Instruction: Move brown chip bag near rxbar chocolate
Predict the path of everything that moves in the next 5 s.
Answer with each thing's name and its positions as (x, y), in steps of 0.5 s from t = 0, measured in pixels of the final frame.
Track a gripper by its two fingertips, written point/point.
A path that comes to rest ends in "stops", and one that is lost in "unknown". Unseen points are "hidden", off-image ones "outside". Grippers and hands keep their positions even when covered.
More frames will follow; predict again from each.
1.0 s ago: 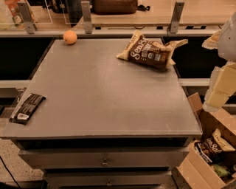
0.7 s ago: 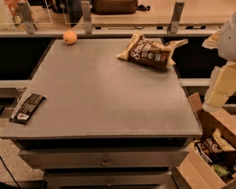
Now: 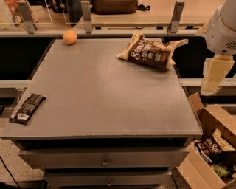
brown chip bag: (149, 52) (149, 52) (149, 52) (149, 52) (149, 52) (149, 52) (149, 52) (149, 52) (149, 52) (146, 50) (142, 48)
robot gripper: (196, 33)/(206, 93) (199, 26)/(213, 86) (198, 22)/(212, 80) (190, 25)/(210, 80) (180, 28)/(204, 79) (170, 30)/(195, 77) (161, 29)/(185, 73) (158, 27)/(181, 70) (157, 27)/(178, 68) (159, 34)/(171, 63) (161, 42)/(164, 57)

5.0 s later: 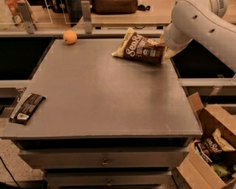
brown chip bag: (142, 48) (142, 48) (140, 52) (131, 60) (121, 69) (107, 77) (93, 86) (79, 91) (68, 93) (61, 94) (60, 94)
robot gripper: (161, 42)/(164, 57) (161, 44)/(163, 54) (160, 45)/(162, 51) (150, 43)/(153, 51) (138, 45)/(142, 53) (122, 51)/(126, 58) (105, 56)/(111, 63) (92, 61)/(98, 68) (81, 65)/(87, 72) (76, 66)/(82, 73) (76, 67)/(82, 74)

